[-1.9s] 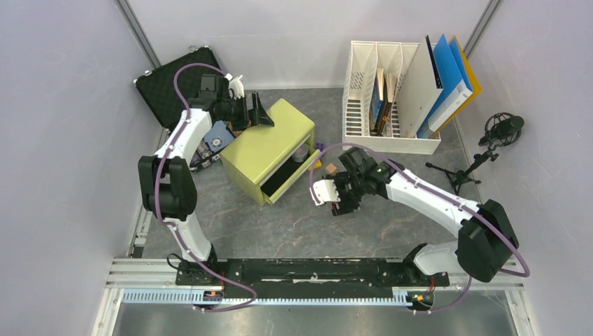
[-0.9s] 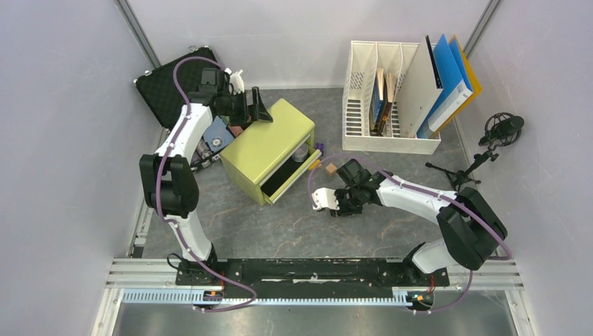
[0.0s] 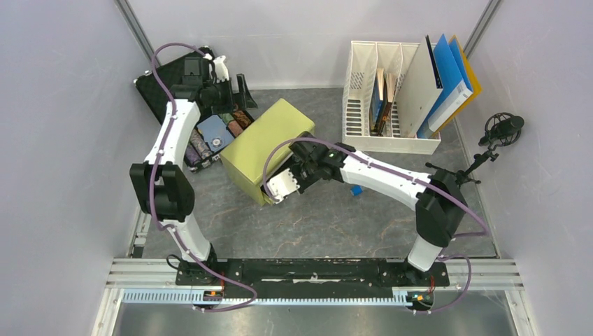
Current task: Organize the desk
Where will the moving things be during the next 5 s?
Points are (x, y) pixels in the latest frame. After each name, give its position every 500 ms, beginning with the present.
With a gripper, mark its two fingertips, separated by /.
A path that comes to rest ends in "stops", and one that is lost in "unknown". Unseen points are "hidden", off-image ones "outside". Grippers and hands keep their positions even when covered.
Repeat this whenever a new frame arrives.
robot's left gripper: (236, 110)/(256, 106) (232, 113)/(252, 108) (232, 115)/(252, 111) (231, 116)/(252, 112) (230, 116)/(251, 112) (231, 116)/(251, 112) (231, 116)/(252, 111) (232, 116)/(252, 111) (231, 116)/(251, 111) (213, 103)/(233, 97) (199, 108)/(220, 100)
robot's right gripper: (299, 176)/(298, 173) (288, 177)/(286, 175) (282, 176)/(278, 171) (280, 181)/(276, 176) (285, 184)/(275, 173) (298, 169)/(290, 156) (349, 183)/(341, 166) (360, 191)/(352, 175) (356, 194)/(353, 188) (341, 178)/(338, 173) (300, 171)/(297, 165)

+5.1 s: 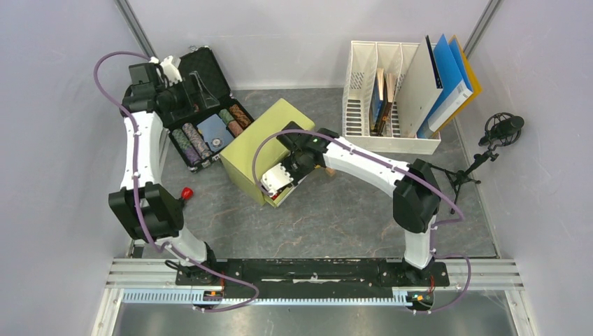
red-knobbed black stamp: (183, 198) (183, 198) (183, 198) (183, 198) (183, 198) (183, 198) hidden (186, 188) hidden (254, 133) (293, 147)
robot's left gripper: (197, 110)/(218, 102) (193, 116)/(213, 107) (183, 125)/(205, 120) (175, 172)/(200, 176) (171, 190)/(195, 197) (176, 193)/(196, 201) (180, 200)/(191, 204) (182, 185)/(188, 188) (187, 132)/(195, 137) (250, 132)/(256, 138) (296, 146)/(302, 152)
robot's right gripper: (297, 172)/(293, 167) (292, 175)/(285, 167) (296, 174)/(287, 163) (313, 155)/(310, 139) (330, 153)/(332, 136) (333, 159)/(336, 143) (336, 166)/(340, 150) (336, 167)/(341, 148) (336, 164)/(341, 144) (348, 155)/(357, 137) (373, 153)/(386, 138)

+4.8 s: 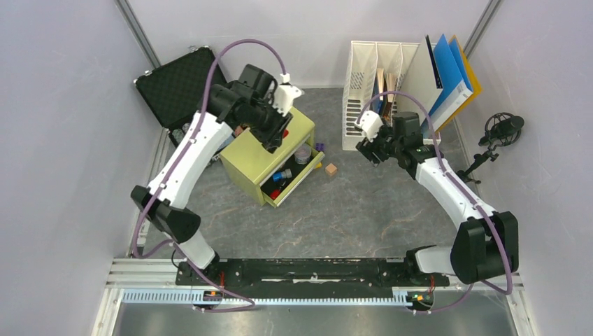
red-knobbed black stamp: (279, 138) (310, 159) hidden hidden hidden hidden hidden hidden hidden hidden hidden
robot's left gripper: (275, 138)/(281, 144) (304, 158)/(310, 163) (300, 166)/(306, 171) (299, 160)/(306, 167) (299, 160)/(310, 172) (300, 152)/(312, 167) (304, 151)/(317, 165) (306, 159)/(316, 175) (297, 171)/(306, 187) (291, 177)/(300, 193) (290, 175)/(299, 192)
robot's right gripper: (363, 153)/(375, 137) (377, 159)/(391, 145) (374, 162)/(387, 148) (372, 165)/(384, 150) (369, 168)/(384, 150) (367, 171)/(380, 152) (366, 172)/(380, 153) (366, 174)/(380, 155) (366, 175)/(379, 156) stops

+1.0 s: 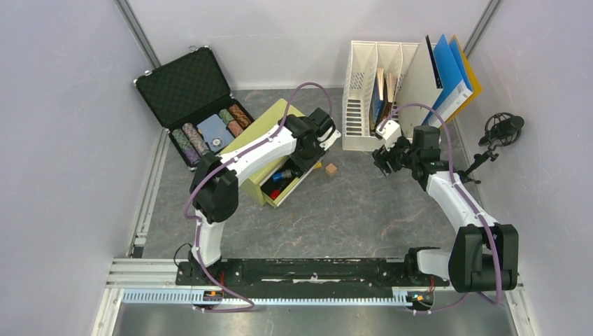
robot's left gripper: (300, 165)/(305, 171) (299, 159)/(307, 167) (299, 160)/(310, 172) (300, 152)/(312, 166) (304, 151)/(317, 166) (306, 159)/(316, 175) (297, 171)/(306, 187) (291, 177)/(300, 193) (290, 175)/(299, 193) (284, 171)/(291, 191) (283, 172)/(287, 193)
robot's right gripper: (374, 162)/(387, 148) (372, 165)/(384, 150) (369, 169)/(384, 150) (366, 171)/(380, 152) (366, 172)/(380, 153) (366, 174)/(380, 155) (366, 175)/(379, 157) (366, 177)/(379, 158) (366, 179)/(378, 161) (365, 180)/(378, 162) (365, 183)/(377, 165)

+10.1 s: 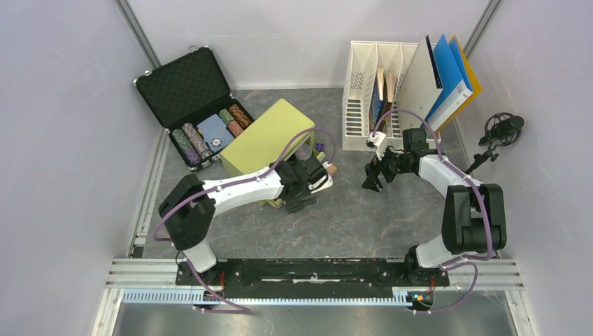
robot's left gripper: (280, 179)/(290, 203) (283, 176)/(292, 199) (289, 175)/(299, 198) (293, 174)/(305, 197) (289, 173)/(302, 195) (287, 177)/(299, 200) (284, 179)/(295, 202) (278, 188)/(288, 211) (287, 178)/(298, 201) (289, 171)/(300, 195) (284, 177)/(295, 201)

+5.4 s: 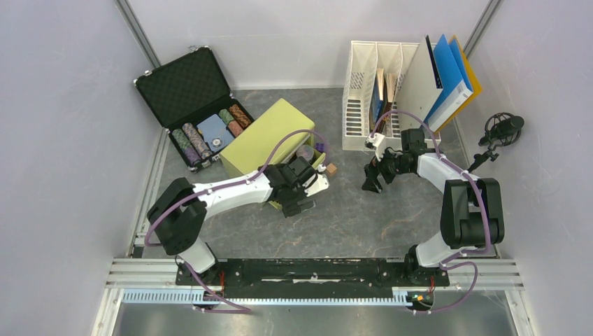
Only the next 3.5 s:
robot's left gripper: (282, 185)/(291, 209) (285, 180)/(295, 204) (285, 174)/(295, 198) (278, 181)/(284, 205) (280, 182)/(285, 207) (301, 161)/(311, 187) (256, 118)/(279, 134) (228, 117)/(253, 121)
robot's right gripper: (362, 187)/(372, 171) (362, 188)/(372, 172) (362, 188)/(372, 173) (362, 189)/(372, 173) (362, 190)/(372, 174) (353, 190)/(360, 172) (325, 197)/(328, 174) (304, 203)/(305, 181)

